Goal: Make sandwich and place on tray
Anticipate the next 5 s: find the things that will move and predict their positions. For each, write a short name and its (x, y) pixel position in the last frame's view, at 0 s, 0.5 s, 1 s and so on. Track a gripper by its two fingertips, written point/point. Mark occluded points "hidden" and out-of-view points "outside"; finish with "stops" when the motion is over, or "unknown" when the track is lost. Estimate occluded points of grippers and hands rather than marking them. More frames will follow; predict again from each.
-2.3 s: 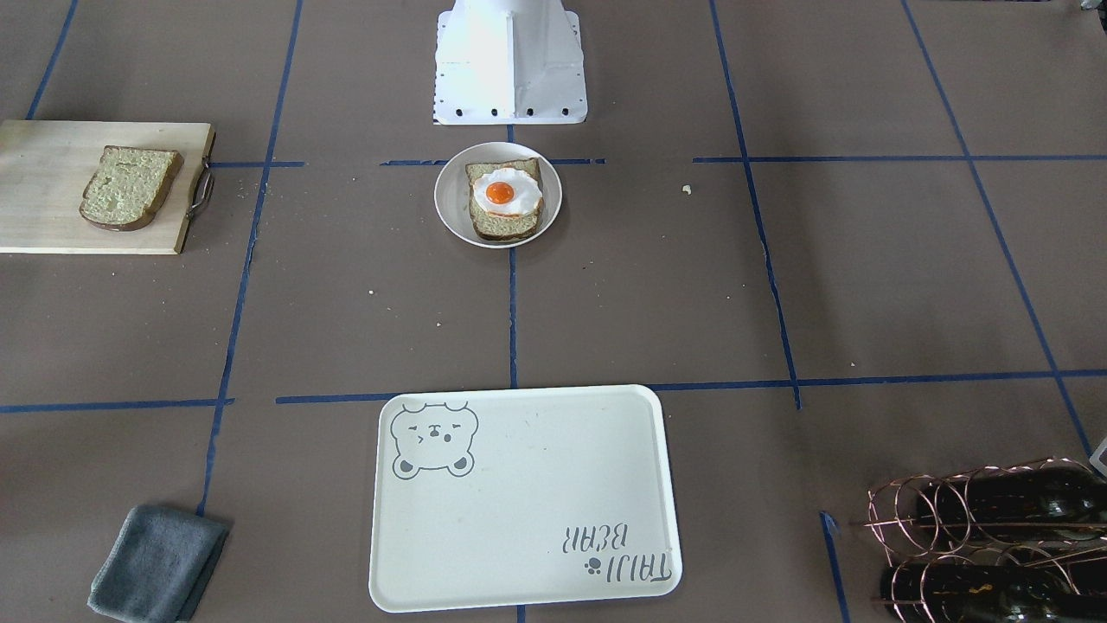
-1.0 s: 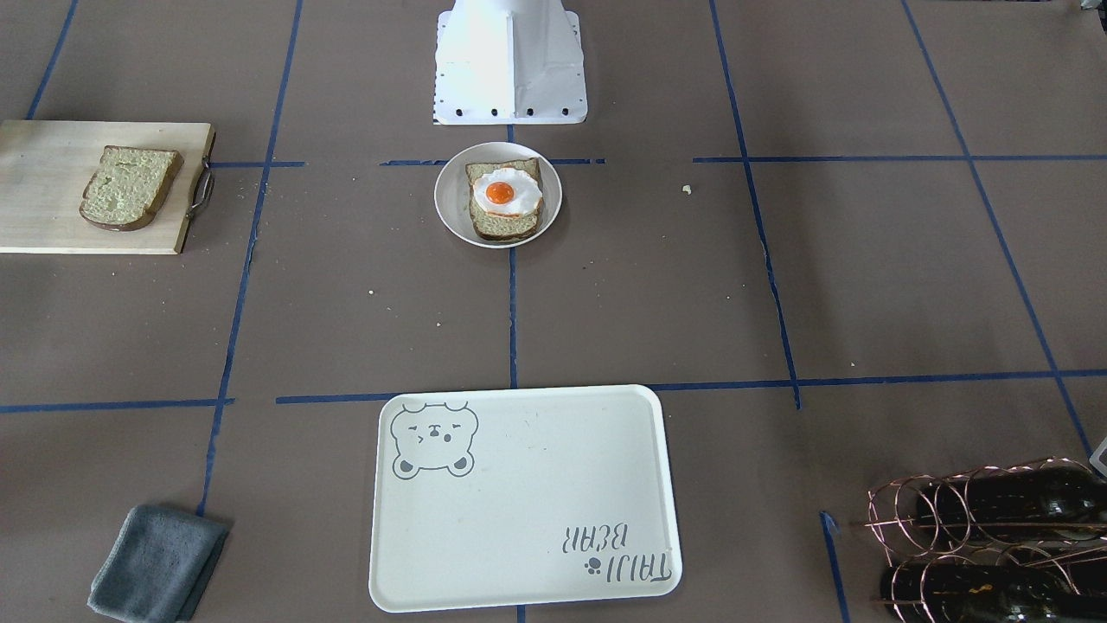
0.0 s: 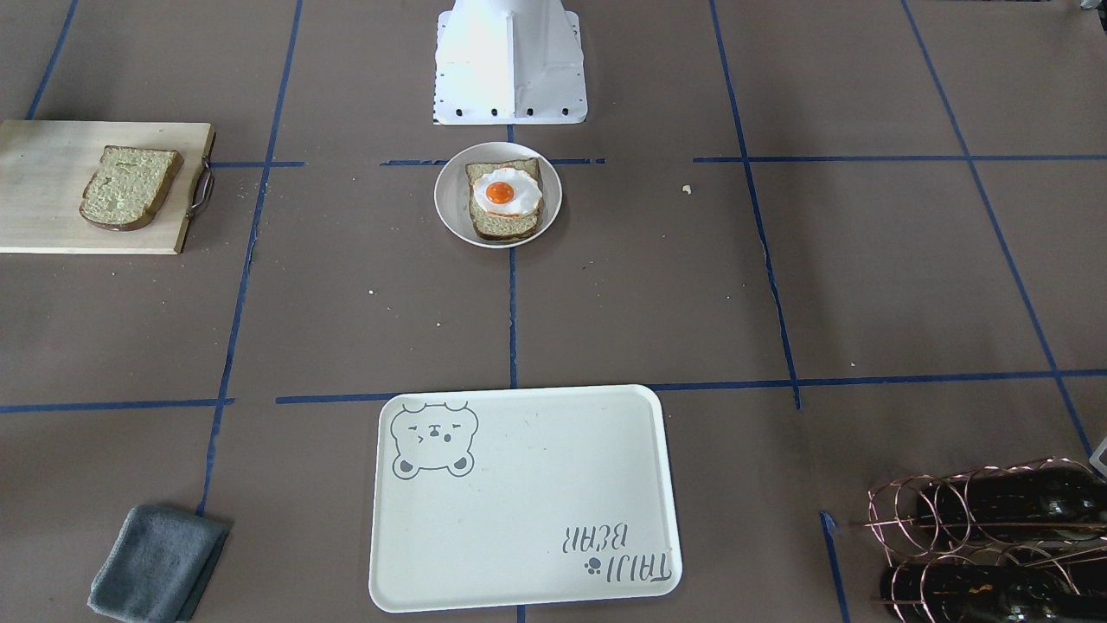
plain bread slice: (130, 187) (130, 187) (130, 187) (130, 187) (131, 187) (132, 187) (137, 185) (173, 168) (288, 170) (411, 173) (512, 177)
robot's right gripper: outside (36, 199)/outside (99, 208)/(63, 217) (102, 196)/(72, 205) (109, 194)/(84, 201) (104, 197)/(91, 201) (104, 193)/(101, 194) (141, 171)/(140, 172) (236, 172)/(235, 173) (400, 182)/(399, 183) (484, 182)/(482, 184)

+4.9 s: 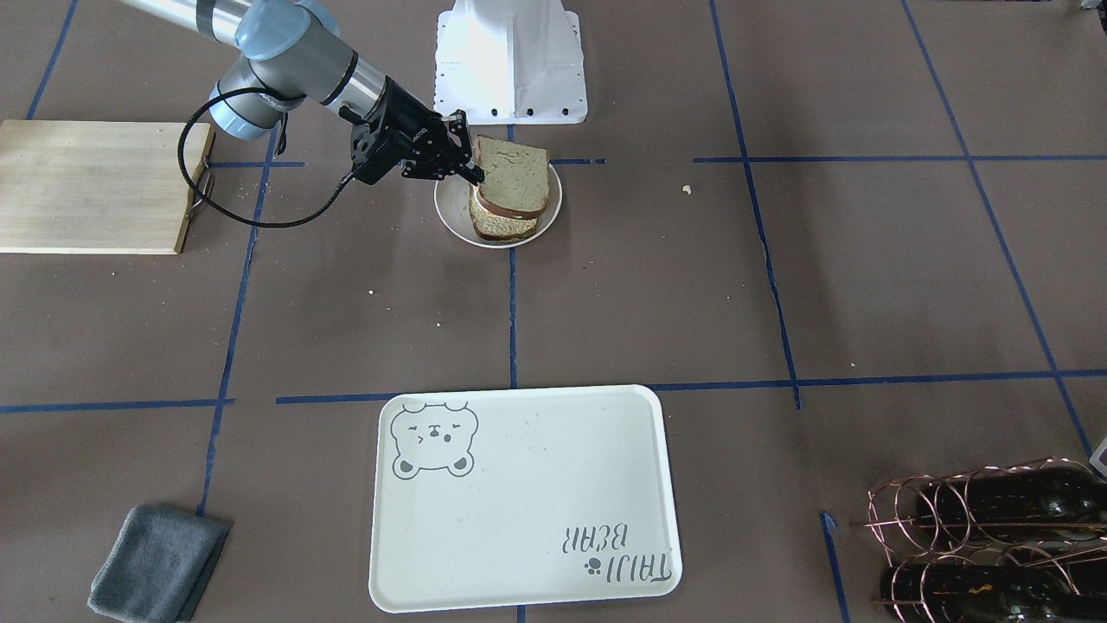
robot's left gripper: outside outside outside outside outside outside outside (950, 211)/(889, 154) (753, 223)/(697, 190) (634, 216)/(598, 206) (586, 210)/(562, 204)
robot's right gripper: (481, 180)/(479, 182) (484, 188)/(482, 189) (480, 191)/(465, 203) (445, 224)/(397, 247) (303, 291)/(241, 305) (87, 262)/(7, 277) outside outside stops

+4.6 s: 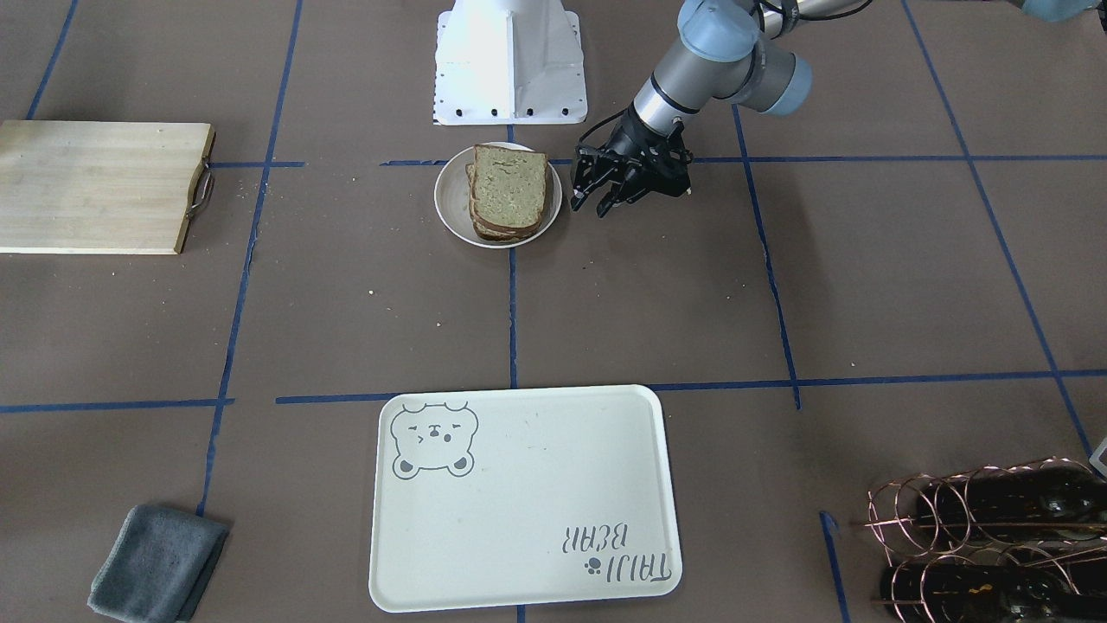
plain bread slice: (510, 189) (510, 189) (510, 189) (509, 189) (506, 194) (507, 213) (514, 275) (526, 387) (537, 490) (532, 498) (529, 502)
white round plate: (498, 194) (498, 194) (498, 194) (498, 194) (496, 198) (495, 217) (500, 279) (513, 388) (524, 487) stops
bread slice with fried egg: (505, 199) (505, 199) (505, 199) (505, 199) (503, 203) (502, 222) (507, 284) (518, 392) (529, 490) stops
robot's left gripper: (612, 216)/(584, 208) (581, 208)/(558, 202) (570, 204)/(555, 200) (562, 201)/(557, 200) (559, 200)/(556, 200) (565, 233)/(563, 233) (567, 328)/(564, 328) (579, 459)/(575, 459) (598, 503)/(594, 503) (612, 515)/(579, 513) (716, 471)/(642, 460)

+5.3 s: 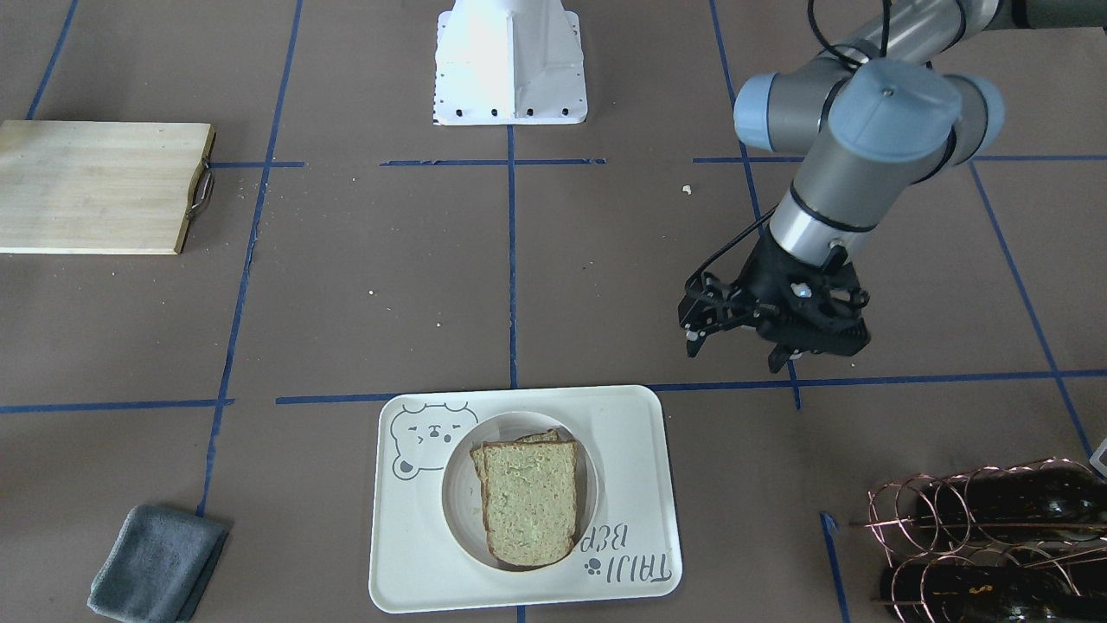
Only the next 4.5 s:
robot's left gripper: (812, 360)/(724, 340) (1086, 276)/(985, 252) outside outside outside outside outside stops

